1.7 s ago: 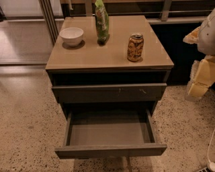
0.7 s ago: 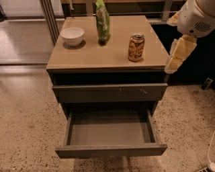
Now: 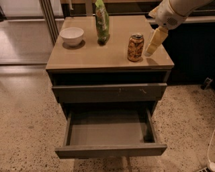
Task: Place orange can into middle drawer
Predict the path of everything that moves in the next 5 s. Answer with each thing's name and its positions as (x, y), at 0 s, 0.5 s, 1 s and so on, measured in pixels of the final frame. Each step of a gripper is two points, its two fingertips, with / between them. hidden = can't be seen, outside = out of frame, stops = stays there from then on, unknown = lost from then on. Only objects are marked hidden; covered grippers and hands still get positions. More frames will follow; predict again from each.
robot gripper: (147, 55)/(149, 14) (141, 55)/(146, 17) (139, 56)/(146, 21) (138, 55)/(147, 24) (137, 52)/(147, 26) (134, 50)/(143, 27) (131, 51)/(139, 31) (131, 48)/(136, 35) (132, 47)/(136, 35) (133, 47)/(138, 34) (135, 48)/(139, 33)

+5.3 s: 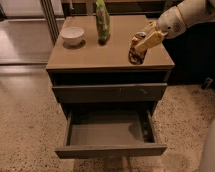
orange can: (138, 48) (139, 51) (140, 54) (145, 68) (145, 89) (144, 92) (141, 103) (136, 114) (136, 119) (136, 123) (133, 126)
robot gripper: (136, 49)/(140, 33) (137, 53)/(139, 36) (138, 56)/(139, 39) (143, 71)/(142, 53) (143, 92)/(141, 75) (142, 97)/(140, 79) (139, 109)/(137, 91) (134, 119)/(133, 104) (134, 124)/(132, 109) (134, 127)/(132, 113) (132, 130)/(130, 117)

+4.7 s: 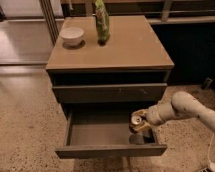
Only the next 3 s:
orange can: (135, 124) (132, 127) (130, 128) (128, 129) (127, 128) (127, 129) (128, 130)
robot gripper: (134, 129)/(132, 115) (130, 131)/(129, 118) (128, 132)/(127, 119) (126, 133)/(125, 120) (126, 132)/(125, 120) (126, 133)/(125, 120) (126, 135)/(125, 122)

